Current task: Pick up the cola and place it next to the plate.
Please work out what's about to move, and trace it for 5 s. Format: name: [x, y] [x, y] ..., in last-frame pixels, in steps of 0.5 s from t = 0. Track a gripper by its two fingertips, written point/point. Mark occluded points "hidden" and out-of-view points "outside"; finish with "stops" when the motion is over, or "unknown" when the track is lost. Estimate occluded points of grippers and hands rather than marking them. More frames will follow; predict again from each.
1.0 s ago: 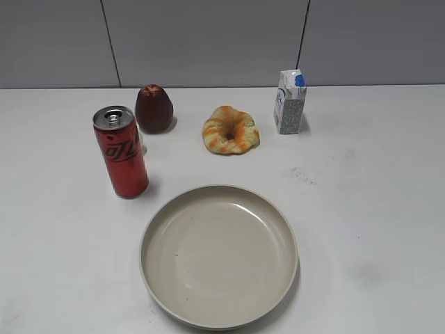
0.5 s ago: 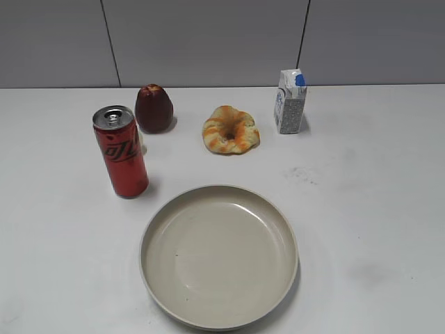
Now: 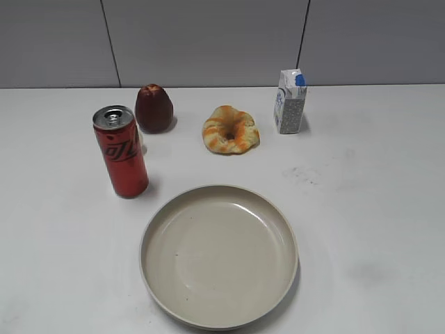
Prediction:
red cola can: [122, 152] [122, 152] [122, 152] [122, 152] [122, 152] [143, 152] [250, 152] [358, 153] [361, 175] [338, 203] [334, 208]
robot's right gripper: outside [398, 99]/[444, 94] [193, 67]/[230, 55] [81, 90]/[124, 70] [91, 123]/[129, 102] [101, 135]/[129, 119] [145, 41]/[177, 27] [360, 86]/[395, 68] [346, 183]/[379, 167] [330, 186]/[363, 175] [323, 141]/[367, 126]

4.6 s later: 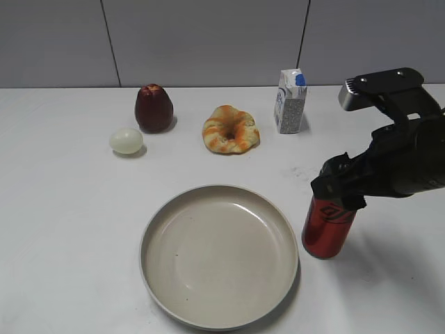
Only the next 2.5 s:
robot's right gripper: [326, 186]/[364, 174] [337, 121]/[382, 104] outside outside stops

